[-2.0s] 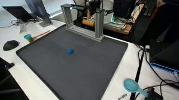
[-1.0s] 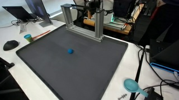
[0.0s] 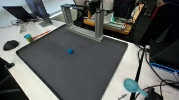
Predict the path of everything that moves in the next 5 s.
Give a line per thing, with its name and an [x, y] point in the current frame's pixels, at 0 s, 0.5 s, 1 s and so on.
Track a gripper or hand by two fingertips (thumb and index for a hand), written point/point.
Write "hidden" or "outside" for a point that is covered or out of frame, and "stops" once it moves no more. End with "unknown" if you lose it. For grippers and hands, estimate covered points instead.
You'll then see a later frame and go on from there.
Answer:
gripper: outside outside outside/[91, 1] [82, 1]/[91, 3] [83, 3]/[92, 5] [83, 2]/[92, 4] [83, 1]/[92, 3] [84, 2]/[93, 4] [84, 2]/[93, 4] [86, 5]/[91, 6] [86, 5]/[91, 6]

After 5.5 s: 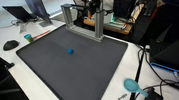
wooden roller with black grip block: [90, 15] [90, 15] [90, 14] [89, 14] [88, 12] [84, 12] [80, 15] [77, 19] [75, 21] [73, 26] [71, 31]
gripper: [86, 7]/[92, 9] [86, 7]/[91, 8] [86, 6]/[91, 7] [86, 6]/[90, 7] [85, 4]/[89, 5] [81, 2]/[85, 3] [75, 5]/[81, 6] [71, 12]/[77, 13] [71, 13]/[77, 14] [68, 19]/[73, 20] [66, 23]/[71, 25]

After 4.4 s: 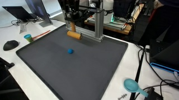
wooden roller with black grip block: [73, 25] [71, 30] [69, 34] [69, 39] [68, 40] [68, 41] [68, 41] [68, 41] stops
human hand: [156, 4]/[155, 8] [156, 4]/[155, 8] [156, 4]/[155, 8] [156, 4]/[155, 8] [156, 4]/[155, 8] [161, 4]/[159, 8] [167, 4]/[165, 9] [172, 4]/[169, 10] [171, 5]/[169, 11] stops
gripper: [69, 18]/[74, 19] [67, 23]/[72, 24] [65, 27]/[70, 29] [64, 32]/[69, 34] [64, 34]/[68, 36] [64, 34]/[68, 36] [64, 35]/[69, 36] [64, 35]/[68, 37] [63, 36]/[68, 38] stops

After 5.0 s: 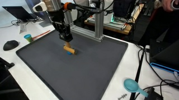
wooden roller with black grip block: [68, 43] [68, 43] [68, 43] [68, 44] [66, 47] [64, 49] [63, 46] [64, 36] [67, 29] [66, 32] [65, 40]
human hand: [171, 6]/[169, 11] [170, 7]/[169, 13] [170, 8]/[169, 14] [171, 8]/[170, 14] [171, 8]/[169, 14] [164, 6]/[163, 11] [156, 4]/[155, 8] [155, 4]/[154, 8] stops
gripper: [63, 37]/[68, 38] [64, 37]/[68, 39] [64, 37]/[69, 39] [64, 38]/[68, 39] [62, 39]/[66, 40] [61, 42]/[65, 44] [59, 41]/[64, 43] [56, 28]/[63, 28] [62, 22]/[70, 21] [61, 26]/[69, 24] [60, 36]/[67, 34]

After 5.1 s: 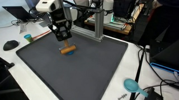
human hand: [154, 4]/[153, 8] [164, 2]/[161, 6] [170, 1]/[166, 5] [170, 2]/[166, 7] [170, 2]/[166, 7] [165, 2]/[162, 8] [162, 3]/[159, 8] stops
gripper: [61, 38]/[67, 35] [63, 39]/[68, 37] stops

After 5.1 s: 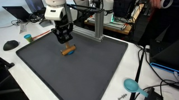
wooden roller with black grip block: [67, 44] [67, 44] [67, 44] [68, 45] [69, 46] [74, 48] [74, 46] [74, 44] [69, 35] [67, 33] [68, 34]
human hand: [161, 3]/[158, 8] [169, 3]/[165, 8] [172, 2]/[169, 7] [174, 2]/[171, 7] [175, 1]/[172, 6] [174, 1]/[171, 6] [166, 2]/[164, 6] [158, 3]/[157, 7] [161, 3]/[159, 7] [163, 4]/[161, 7] [163, 4]/[161, 7]
gripper: [63, 40]/[68, 37] [64, 40]/[69, 38] [65, 41]/[70, 38] [65, 42]/[70, 38] [66, 42]/[71, 39] [71, 44]/[75, 40] [74, 45]/[78, 41] [71, 41]/[76, 37] [62, 28]/[69, 26] [62, 27]/[68, 26] [63, 28]/[69, 28]

